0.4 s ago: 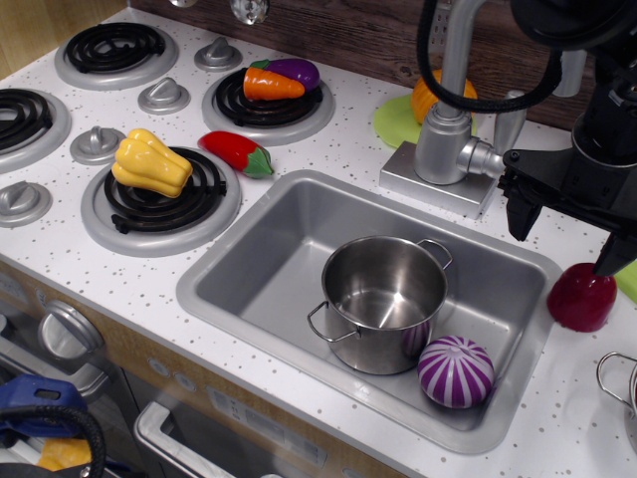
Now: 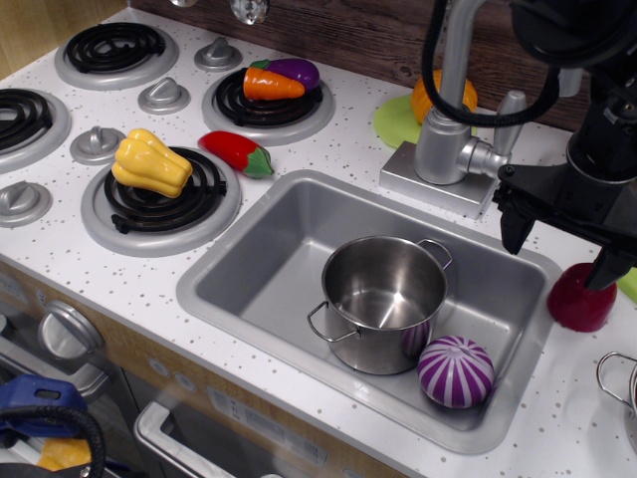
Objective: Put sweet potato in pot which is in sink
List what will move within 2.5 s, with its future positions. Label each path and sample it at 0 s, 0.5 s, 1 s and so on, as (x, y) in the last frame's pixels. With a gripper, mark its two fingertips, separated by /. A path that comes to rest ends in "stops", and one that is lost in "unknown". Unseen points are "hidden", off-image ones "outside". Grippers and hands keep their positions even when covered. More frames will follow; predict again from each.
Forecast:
dark red sweet potato piece: (582, 298) (582, 298) (582, 298) (590, 300) (574, 281) (523, 240)
black robot gripper: (513, 252)/(593, 289) (534, 261)/(614, 294) (552, 275)/(633, 303) (556, 289)/(632, 313) (544, 269)/(612, 295) (497, 222)/(559, 258)

